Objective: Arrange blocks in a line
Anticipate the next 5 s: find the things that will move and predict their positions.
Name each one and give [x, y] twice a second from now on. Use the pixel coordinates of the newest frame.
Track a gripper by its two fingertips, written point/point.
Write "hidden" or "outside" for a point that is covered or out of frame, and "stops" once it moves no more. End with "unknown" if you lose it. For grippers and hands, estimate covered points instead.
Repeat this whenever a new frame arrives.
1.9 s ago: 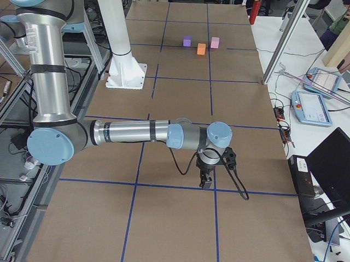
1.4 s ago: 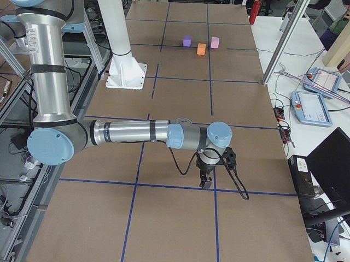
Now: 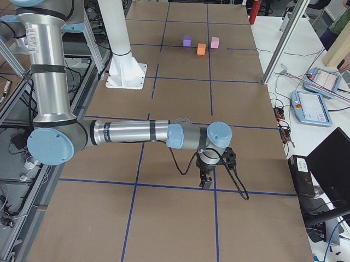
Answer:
left gripper: outside outside [200, 40]/[200, 37] [200, 43]/[200, 39] [200, 46]/[200, 42] [201, 47]/[201, 43] [201, 48]/[201, 44] [201, 50]/[201, 46] stops

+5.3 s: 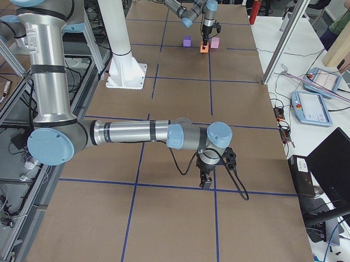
orange block: [205, 47] [205, 41] [206, 35] [205, 34] [204, 37] [203, 40] stops
left gripper: [204, 49]/[205, 45] [205, 43]/[205, 39] [205, 37]/[206, 33] [205, 36]/[205, 32] [204, 39]/[204, 35] [202, 42]/[203, 38] stops

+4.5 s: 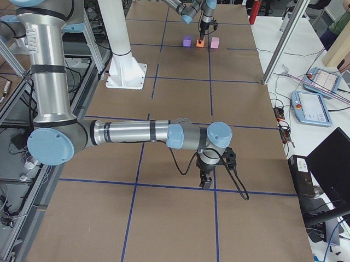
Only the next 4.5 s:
left gripper: [200, 43]/[201, 39] [200, 42]/[201, 38] [202, 39]/[202, 35] [204, 26]/[204, 23] [203, 15]/[203, 11] [199, 9]/[199, 6] [196, 6]/[196, 3] outside outside outside

